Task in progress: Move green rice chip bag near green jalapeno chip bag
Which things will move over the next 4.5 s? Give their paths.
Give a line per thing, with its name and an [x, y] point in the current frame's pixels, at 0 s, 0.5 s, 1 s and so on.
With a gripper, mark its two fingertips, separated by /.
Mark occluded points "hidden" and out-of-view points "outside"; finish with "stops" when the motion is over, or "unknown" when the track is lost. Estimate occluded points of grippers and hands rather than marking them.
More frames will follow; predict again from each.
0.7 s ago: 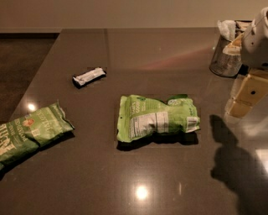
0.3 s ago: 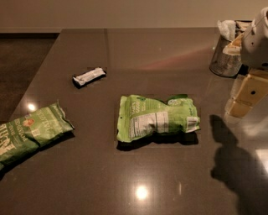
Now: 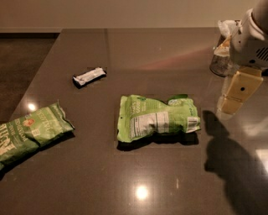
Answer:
light green rice chip bag: [157, 118] [157, 118] [157, 118] [157, 118] [154, 119] [145, 122] [123, 121] [100, 117] [82, 113] [84, 114]
robot gripper with tan fingers: [223, 116]/[216, 53] [198, 128]/[190, 70] [179, 145]/[169, 87] [169, 146]/[160, 96] [158, 138]/[154, 103] [146, 131]/[146, 109] [124, 129]/[125, 107] [101, 126]/[103, 104] [82, 122]/[85, 101] [84, 119]/[85, 96]

